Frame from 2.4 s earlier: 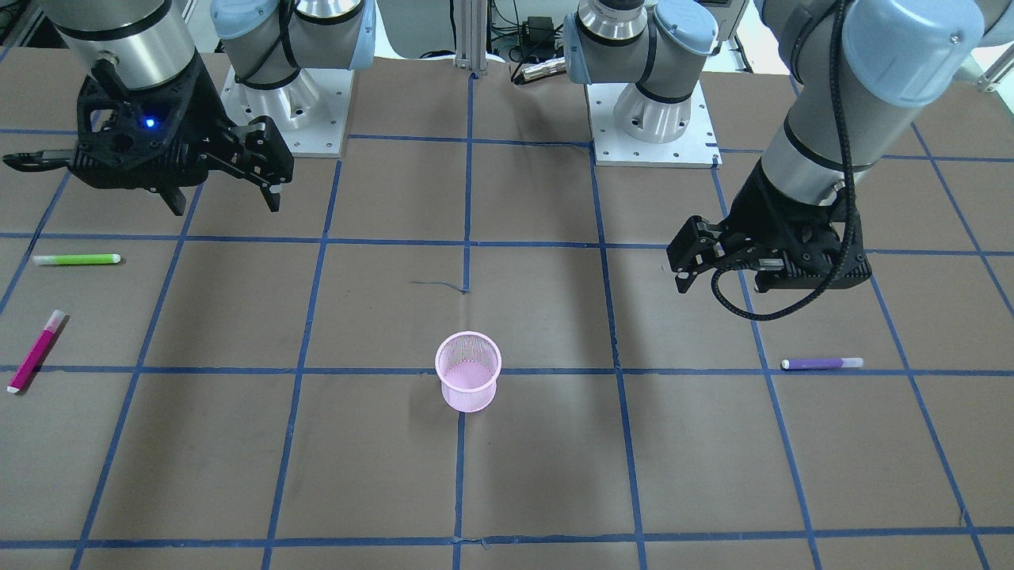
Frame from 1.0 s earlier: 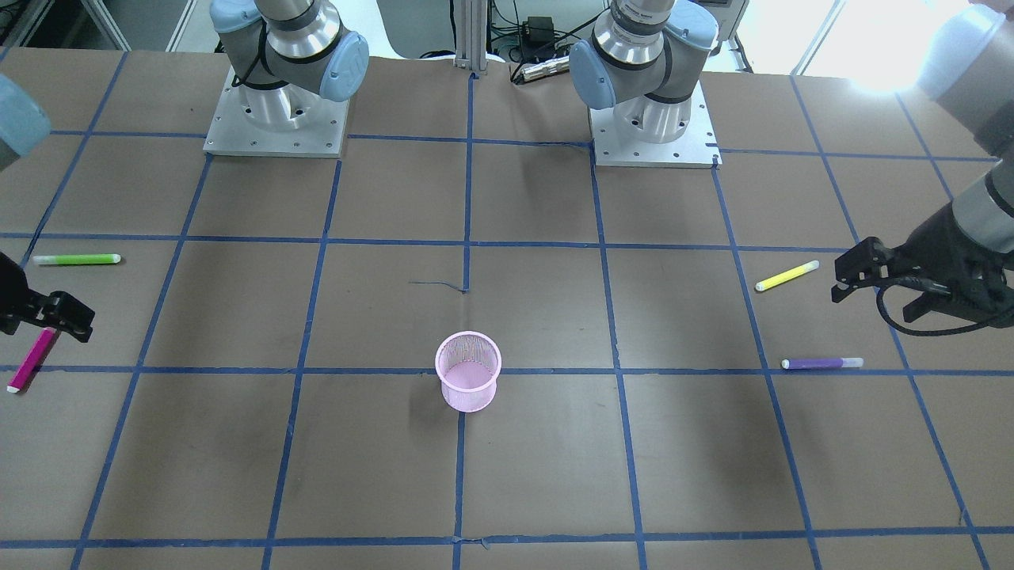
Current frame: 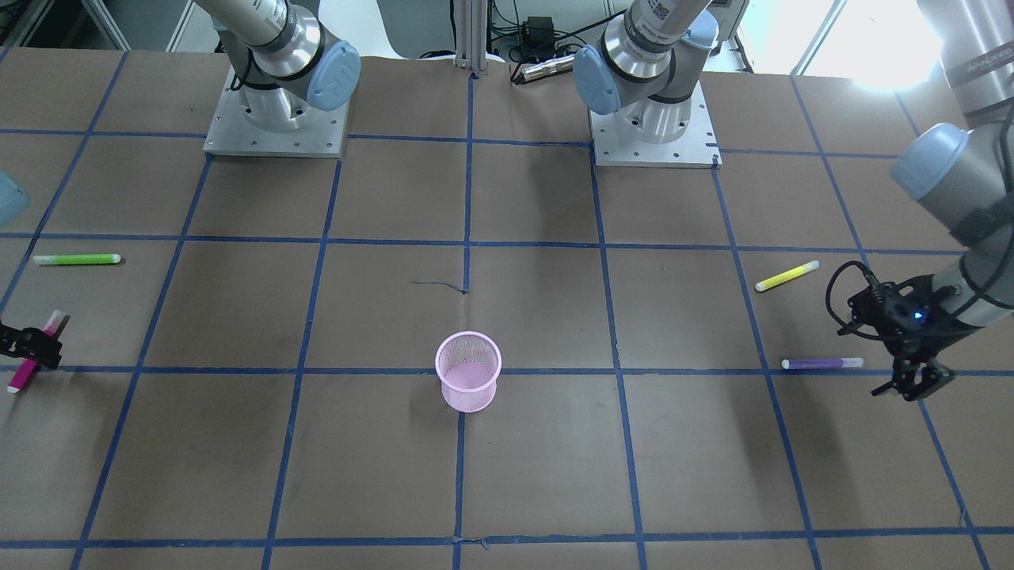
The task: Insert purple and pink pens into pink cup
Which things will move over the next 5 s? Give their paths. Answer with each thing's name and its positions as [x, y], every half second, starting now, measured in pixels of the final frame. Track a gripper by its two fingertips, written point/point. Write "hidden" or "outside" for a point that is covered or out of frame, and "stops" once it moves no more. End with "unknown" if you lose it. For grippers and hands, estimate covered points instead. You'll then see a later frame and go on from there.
pink pen: [36, 352] [29, 352] [21, 352] [30, 349] [97, 346] [228, 343] [358, 340] [421, 344] [444, 351] [464, 359] [464, 367]
purple pen: [822, 363] [822, 363] [822, 363] [822, 363] [822, 363] [822, 363] [822, 363] [834, 372] [851, 388] [859, 401] [810, 402]
robot's left gripper: [874, 391]/[842, 336] [825, 402]/[806, 344] [831, 405]/[813, 348] [809, 405]/[796, 351] [802, 398]/[789, 347] [802, 391]/[787, 341] [802, 383]/[792, 350] [800, 369]/[799, 365] [809, 381]/[808, 376] [838, 400]/[835, 396] [814, 403]/[811, 398]
robot's right gripper: [55, 362]/outside [57, 362]/[9, 356] [39, 360]/[27, 359] [19, 366]/[5, 365] [89, 352]/[74, 353] [204, 346]/[189, 348] [372, 348]/[357, 350] [456, 355]/[442, 357] [470, 361]/[457, 361] [474, 374]/[461, 375] [475, 376]/[458, 377]

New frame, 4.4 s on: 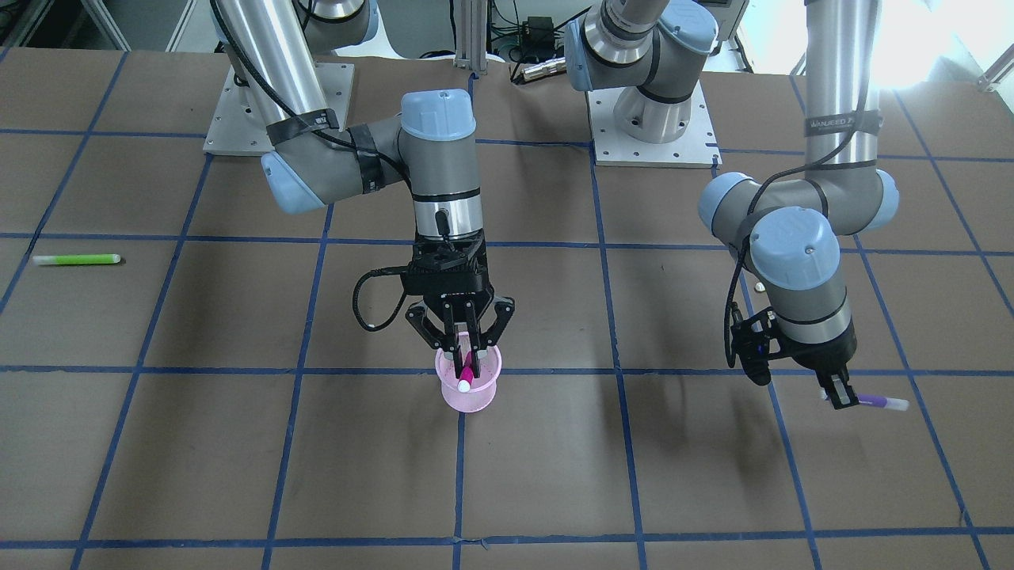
pink pen: [464, 358] [464, 366] [464, 374] stops
purple pen: [867, 401] [817, 402] [768, 403] [668, 394] [577, 385] [534, 376] [516, 366] [499, 356] [489, 355] [484, 361] [480, 367]
robot's left gripper: [836, 399]/[834, 394] [821, 403]/[819, 398] [763, 399]/[759, 394] [668, 388]/[665, 383] [557, 378]/[552, 373] [540, 380]/[534, 377] [520, 363]/[515, 363] [507, 349]/[502, 351] [516, 351]/[494, 358] [530, 343]/[477, 359] [543, 349]/[486, 363]
robot's right gripper: [474, 373]/[461, 374] [474, 376]/[459, 377] [482, 382]/[429, 383] [400, 383]/[335, 376] [339, 306]/[267, 294] [301, 233]/[222, 223] [297, 232]/[215, 229] [290, 233]/[208, 233] stops

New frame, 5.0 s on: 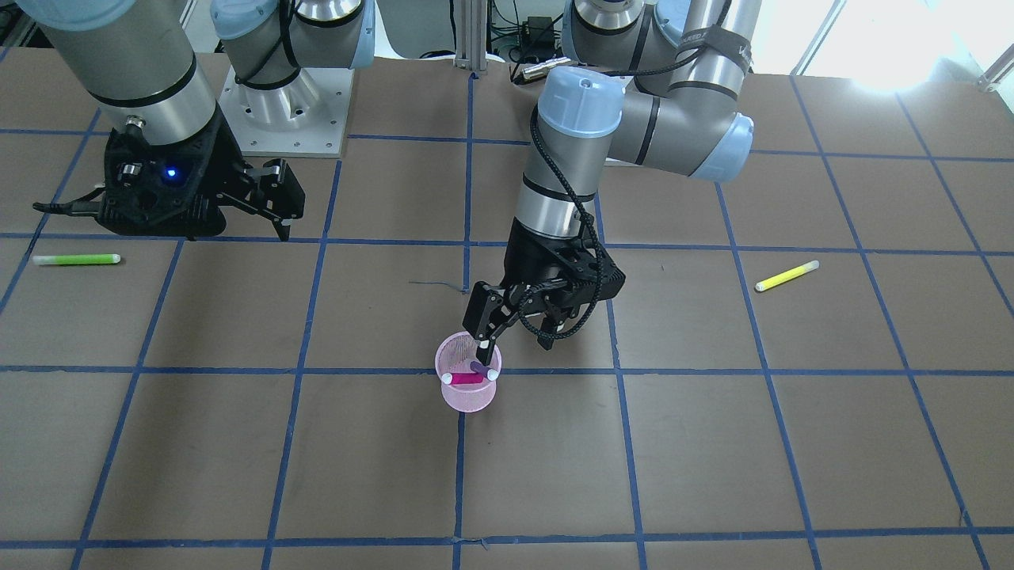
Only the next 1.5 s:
robot's left gripper: [541, 349]/[485, 363] [624, 343]/[558, 353] [691, 270]/[616, 271] [711, 229]/[635, 219]

